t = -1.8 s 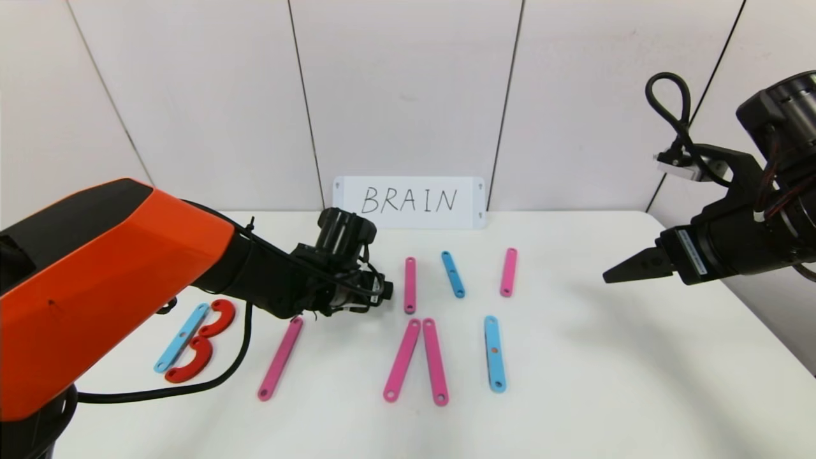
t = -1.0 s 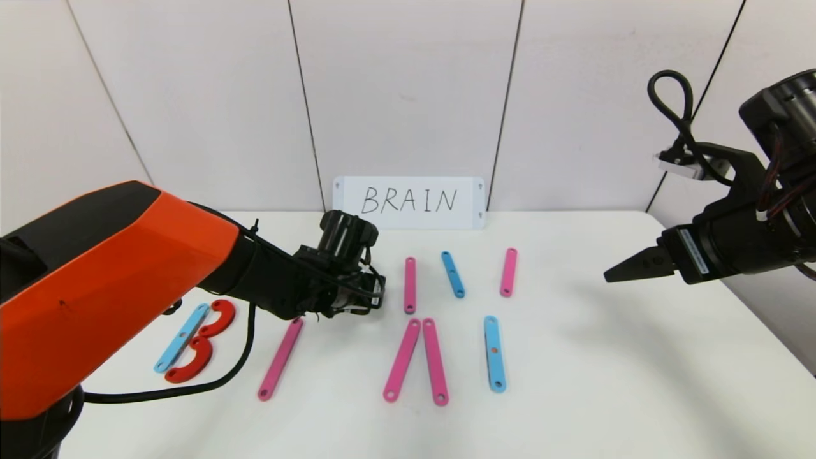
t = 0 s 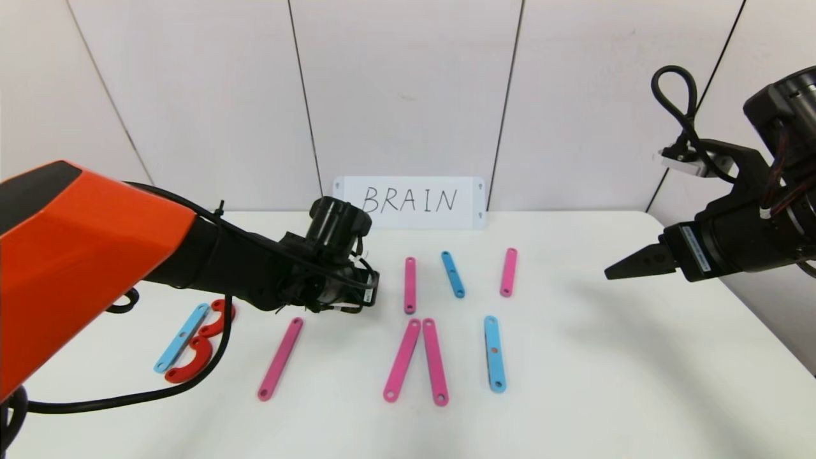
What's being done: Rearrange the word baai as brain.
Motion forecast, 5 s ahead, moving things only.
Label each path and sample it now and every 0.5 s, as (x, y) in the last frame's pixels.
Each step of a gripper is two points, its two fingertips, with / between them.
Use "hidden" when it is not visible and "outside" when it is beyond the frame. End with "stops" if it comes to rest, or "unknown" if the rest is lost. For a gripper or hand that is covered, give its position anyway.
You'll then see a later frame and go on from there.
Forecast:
red curved piece: hidden hidden (310, 308) (311, 331) hidden hidden hidden (315, 339) stops
robot's left gripper: (352, 283)/(360, 284) (324, 293)/(333, 294) (313, 320)/(323, 322) (311, 340)/(321, 342) (319, 337)/(328, 339) stops

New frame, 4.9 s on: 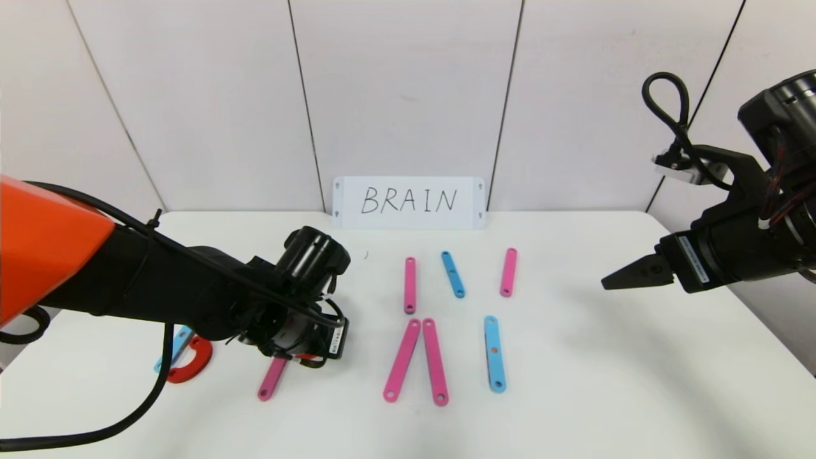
robot's left gripper: (316, 336)/(325, 338) (304, 335)/(335, 340) (292, 320)/(350, 331) (292, 264)/(348, 268) (291, 258)/(341, 259) (287, 264)/(336, 264) (283, 268)/(332, 268) stops
robot's right gripper: (613, 280)/(671, 267) (613, 280)/(671, 267) (610, 284)/(667, 270) (607, 287)/(665, 272) (604, 288)/(662, 274) stops

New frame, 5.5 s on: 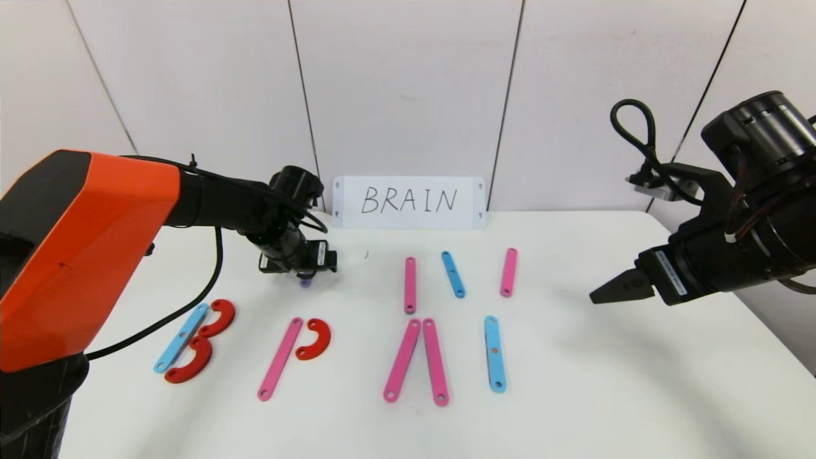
short purple strip: (311, 268) (311, 268) (311, 268) (310, 268) (310, 268) (306, 259) (300, 274) (285, 328) (288, 358) (291, 385) (296, 388)
robot's left gripper: (282, 269)/(331, 268) (283, 271)/(331, 269) (283, 271)/(331, 270) (297, 270)/(317, 270) (304, 270)/(311, 270) (302, 262)/(309, 262) (292, 276)/(300, 273) (279, 332)/(289, 329) (282, 378)/(293, 374) (285, 387)/(296, 382) (289, 391)/(300, 387)

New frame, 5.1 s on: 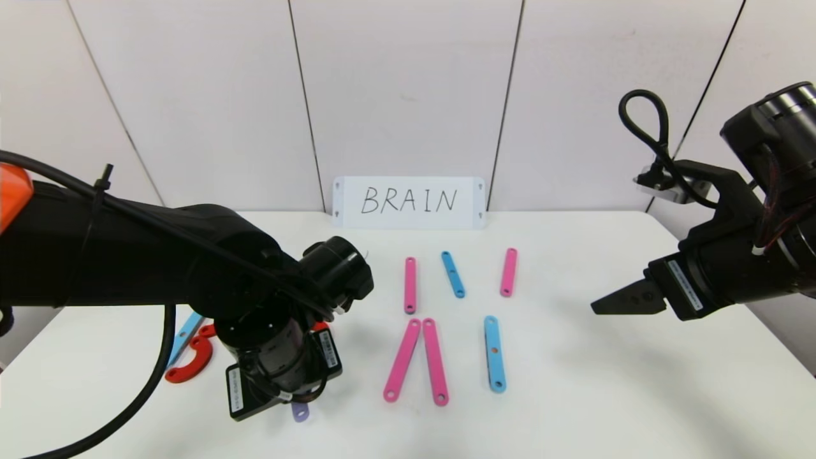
robot's left gripper: (291, 391)/(301, 387) (290, 395)/(300, 391) (296, 393)/(306, 389) (287, 395)/(316, 383) (262, 397)/(334, 370) (246, 338)/(319, 322) (258, 324)/(322, 310) (257, 339)/(318, 327) (266, 347)/(326, 335) (272, 351)/(331, 341) (277, 356)/(337, 347)

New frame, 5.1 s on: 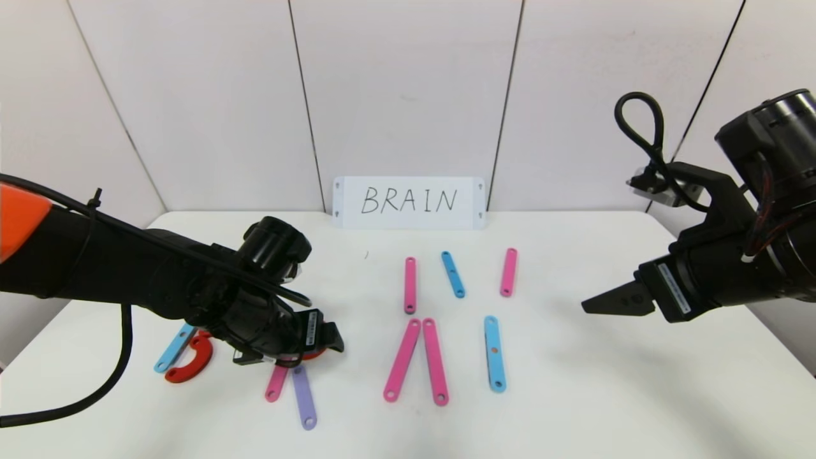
robot's left gripper: (276, 355)/(336, 347) (279, 350)/(338, 343) (285, 344)/(342, 339) (274, 325)/(330, 319) (243, 275)/(301, 270) (222, 251)/(283, 243) (212, 243)/(273, 234) (181, 232)/(242, 224) (167, 228)/(228, 219) stops
robot's right gripper: (593, 301)/(650, 279) (593, 302)/(649, 280) (593, 302)/(649, 280) (594, 303)/(650, 280) (586, 293)/(642, 272) (524, 249)/(575, 234) (457, 231)/(508, 223) (409, 269)/(459, 254) (396, 286)/(444, 269) (391, 292)/(438, 274) (389, 291)/(436, 274)

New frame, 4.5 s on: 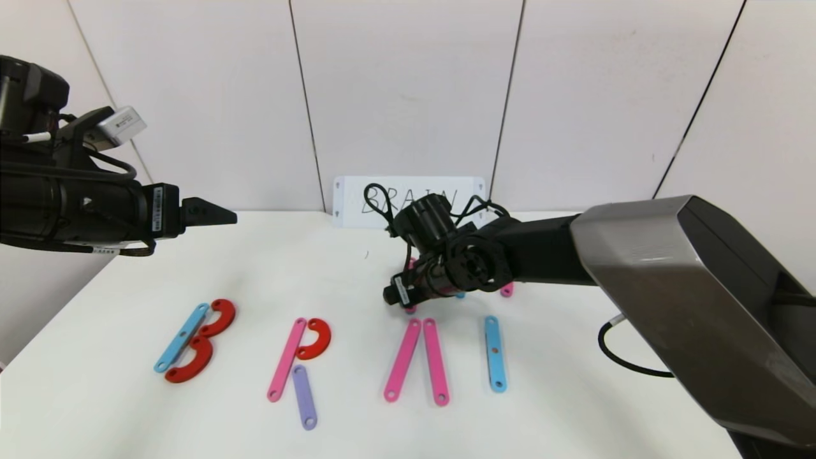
long pink strip: (411, 286) (411, 286) (411, 285) (417, 280) (443, 253) (516, 220) (576, 270) (570, 316) (561, 341) (552, 352) (549, 351)
robot's right gripper: (391, 292)/(438, 274) (389, 291)/(435, 273) (401, 287)/(430, 276) (415, 282)/(422, 279) (437, 251)/(444, 249) (511, 202)/(520, 200) (581, 272)/(592, 270) (565, 307)/(575, 306) (558, 335)/(568, 335) (546, 345)/(556, 345) (547, 345)/(557, 345)

